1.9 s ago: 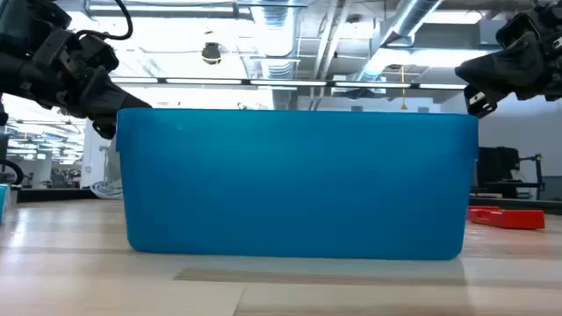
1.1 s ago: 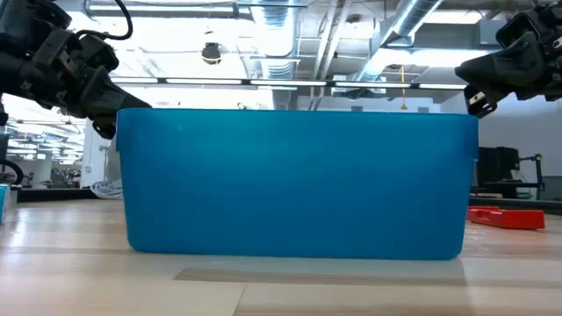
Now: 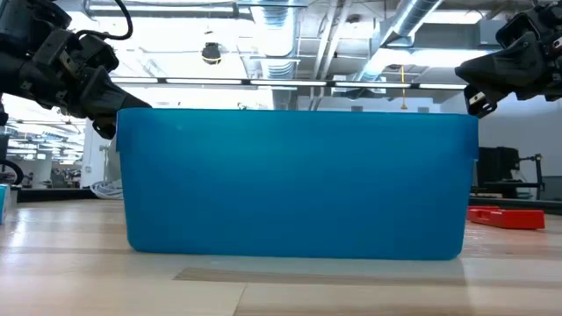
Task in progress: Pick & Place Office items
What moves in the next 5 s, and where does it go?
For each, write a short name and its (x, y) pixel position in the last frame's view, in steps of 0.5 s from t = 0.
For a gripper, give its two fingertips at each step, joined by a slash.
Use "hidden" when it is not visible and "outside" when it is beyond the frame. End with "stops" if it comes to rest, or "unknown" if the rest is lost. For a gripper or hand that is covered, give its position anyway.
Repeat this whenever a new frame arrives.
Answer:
robot's left gripper: (152, 113)/(152, 113) (160, 72)/(160, 71) (158, 55)/(158, 55) (166, 53)/(166, 53) (176, 93)/(176, 93) (180, 36)/(180, 36) (182, 5)/outside outside outside outside outside
robot's right gripper: (459, 69)/(456, 72) (459, 69)/(456, 72) (459, 69)/(456, 72) outside outside outside outside outside outside (488, 36)/(529, 55) (472, 118)/(526, 120)

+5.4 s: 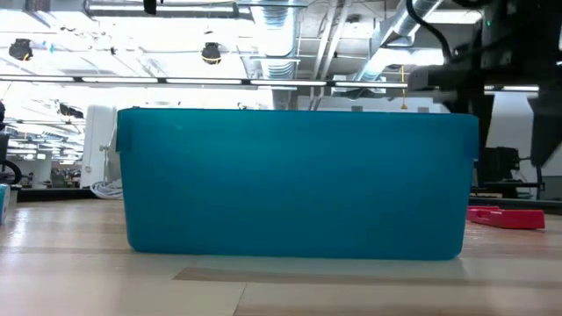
red stapler: (505, 218) (505, 218) (505, 218) (505, 218) (511, 215) (451, 142) hidden hidden hidden hidden hidden
robot's right gripper: (476, 168)/(535, 169) (484, 206)/(547, 212) (482, 218)/(543, 222) (492, 232)/(545, 233) (502, 220)/(533, 221) (442, 143)/(463, 150) (355, 130)/(366, 138) (313, 131)/(314, 135) (306, 171)/(303, 172) (295, 171)/(295, 171) (299, 172)/(298, 172)

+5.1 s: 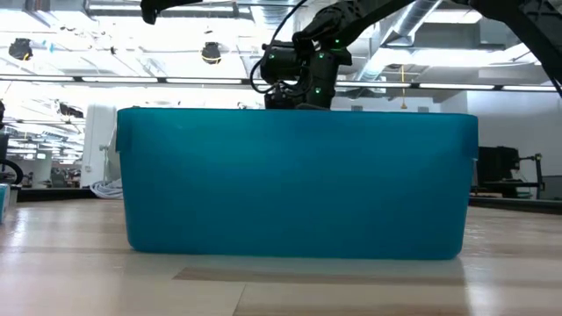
robot's right gripper: (299, 172)/(298, 172) (332, 146)/(338, 146) (401, 153)/(422, 152) (430, 177)/(453, 181) (432, 198)/(455, 201) (427, 198)/(450, 202) (430, 202)/(454, 206) (422, 203)/(445, 209) (425, 203)/(445, 208) (425, 204)/(445, 208) (419, 201)/(436, 206)

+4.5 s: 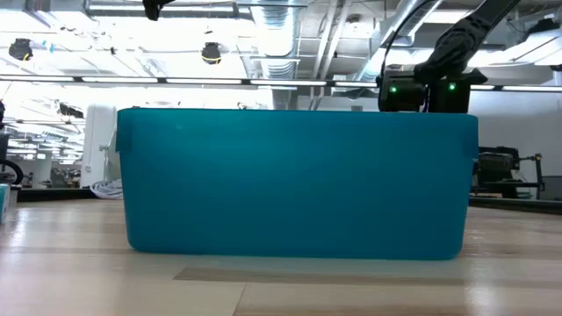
robot's right gripper: (425, 204)/(445, 208) (418, 200)/(435, 205) (411, 193)/(428, 198) (401, 193)/(428, 200) (406, 195)/(438, 202) (408, 203)/(440, 209) (411, 208)/(436, 212) (384, 179)/(397, 184) (316, 84)/(326, 93) (286, 110)/(292, 116) (295, 156)/(297, 160)

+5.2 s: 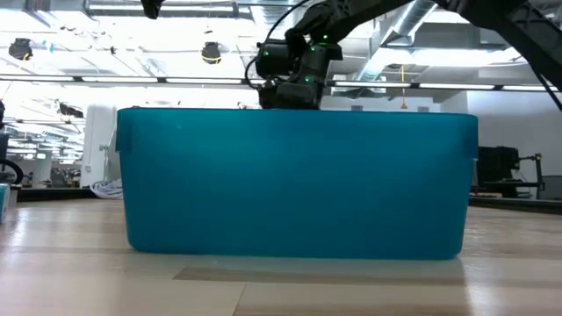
robot's right gripper: (290, 158)/(292, 161) (287, 157)/(290, 161) (289, 151)/(294, 156) (335, 87)/(353, 91) (439, 66)/(472, 65) outside outside outside outside outside (481, 172)/(520, 174)

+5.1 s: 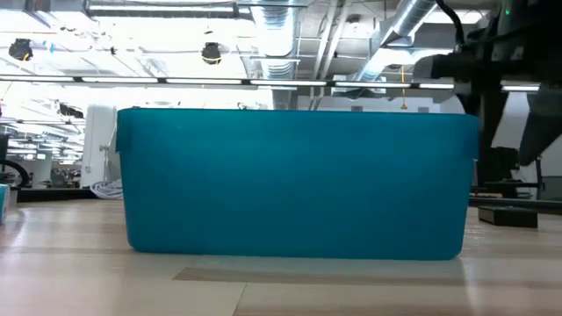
small black box: (508, 217) (508, 217) (507, 216) (515, 217) (434, 125) hidden hidden hidden hidden hidden hidden
robot's left gripper: outside outside outside outside outside outside outside (218, 1)/outside stops
robot's right gripper: (478, 162)/(518, 165) (469, 186)/(516, 185) (492, 220)/(542, 221) (500, 229)/(536, 231) (425, 131)/(444, 135) (371, 92)/(378, 99) (330, 137)/(330, 144) (299, 148)/(298, 152) (293, 161)/(293, 164) (296, 162)/(296, 165) (292, 160)/(292, 164)

